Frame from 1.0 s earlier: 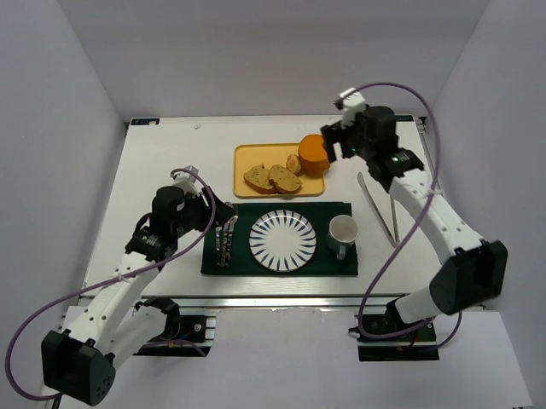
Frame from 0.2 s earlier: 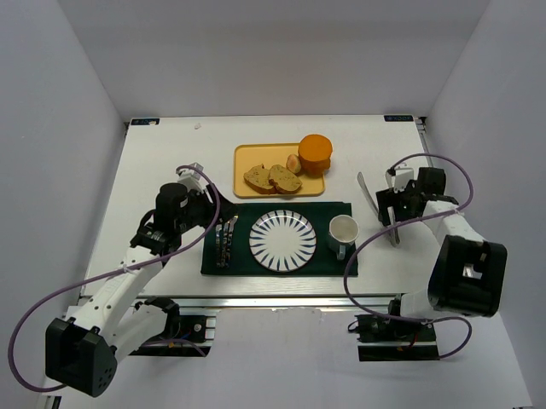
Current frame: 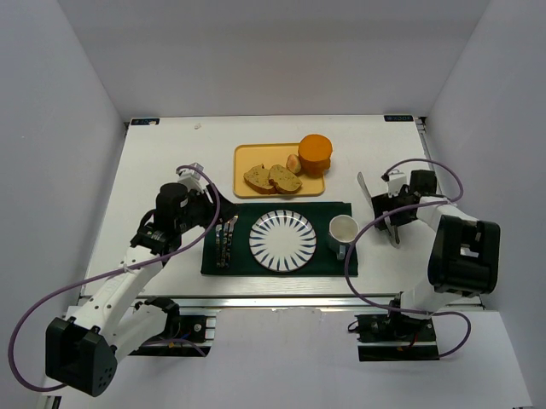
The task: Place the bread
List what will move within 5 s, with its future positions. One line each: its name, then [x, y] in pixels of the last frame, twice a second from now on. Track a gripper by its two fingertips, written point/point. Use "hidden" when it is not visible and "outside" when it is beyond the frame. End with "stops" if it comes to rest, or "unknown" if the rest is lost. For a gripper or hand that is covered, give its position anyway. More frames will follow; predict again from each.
metal tongs: [382, 208] [381, 204] [343, 149] [302, 175] [303, 181] [305, 187] [305, 190] [309, 226] [304, 220] [293, 192] [292, 187]
slice of bread: [285, 179] [285, 179] [285, 179] [285, 179] [285, 179] [283, 179] [275, 182] [280, 228] [276, 237] stops
robot's right gripper: [376, 224]/[398, 217] [382, 215]/[385, 214] [356, 168]/[362, 163] [312, 184]/[318, 175] [307, 192]/[313, 181] [312, 194]/[313, 191] [317, 196]/[319, 192] [328, 234]/[329, 225] [322, 235]/[324, 223] [297, 197]/[300, 189] [298, 191]/[299, 186]

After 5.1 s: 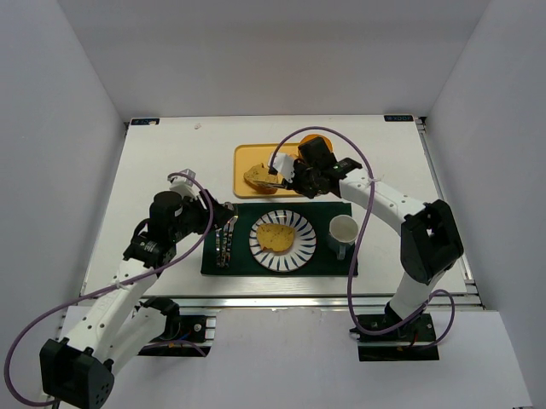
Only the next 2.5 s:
metal tongs: [292, 187] [293, 187] [307, 222] [313, 237] [330, 215] [383, 205]
slice of bread: [260, 178] [259, 185] [269, 219] [275, 235] stops
robot's right gripper: [298, 191]/[299, 186] [302, 182]/[303, 177] [330, 237]/[331, 232] [330, 248]/[331, 235] [349, 188]/[352, 185] [380, 217]/[393, 216]

